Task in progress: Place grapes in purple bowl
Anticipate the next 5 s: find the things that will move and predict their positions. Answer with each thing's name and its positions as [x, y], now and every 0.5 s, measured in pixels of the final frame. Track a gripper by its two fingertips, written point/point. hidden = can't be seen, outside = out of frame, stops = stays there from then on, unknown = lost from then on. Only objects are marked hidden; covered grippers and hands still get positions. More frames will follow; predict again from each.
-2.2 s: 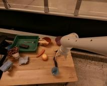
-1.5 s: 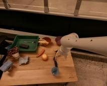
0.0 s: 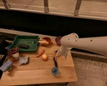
robot's right gripper: [57, 55]/[67, 59] [59, 55]/[68, 59] [53, 53]/[63, 57] [41, 51]/[51, 53] [30, 49]/[41, 50] [32, 49]/[42, 50] [33, 50]/[44, 51] [23, 47]/[34, 47] [12, 43]/[23, 43] [10, 43]/[21, 43] [9, 48]/[20, 48]

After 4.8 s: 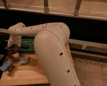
bunch of red grapes: [13, 51] [12, 52] [11, 52] [12, 52] [14, 51] [19, 48] [25, 46] [31, 45] [38, 45] [44, 46] [44, 46]
white paper cup: [15, 54] [15, 55] [14, 55] [15, 54] [17, 54] [19, 54] stops
robot's right gripper: [10, 45]/[21, 45] [7, 50]/[18, 50] [13, 50]/[18, 50] [16, 49]/[17, 49] [16, 47]/[17, 47] [20, 42]/[21, 42] [23, 41]/[24, 41] [32, 41]/[33, 42] [39, 42]/[40, 42] [45, 43]/[46, 43] [45, 43]/[46, 43]

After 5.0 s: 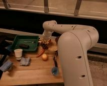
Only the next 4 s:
bunch of red grapes: [44, 46] [51, 44] [55, 44] [55, 44] [58, 42] [60, 40] [61, 39] [60, 40] [60, 40]
robot's right gripper: [45, 43]/[46, 43] [53, 41]/[53, 41] [57, 41]/[57, 42] [56, 42]/[57, 42] [59, 39]/[60, 39] [62, 36]/[63, 36] [61, 36]/[64, 36] [59, 35]/[64, 37] [59, 35]/[65, 37]

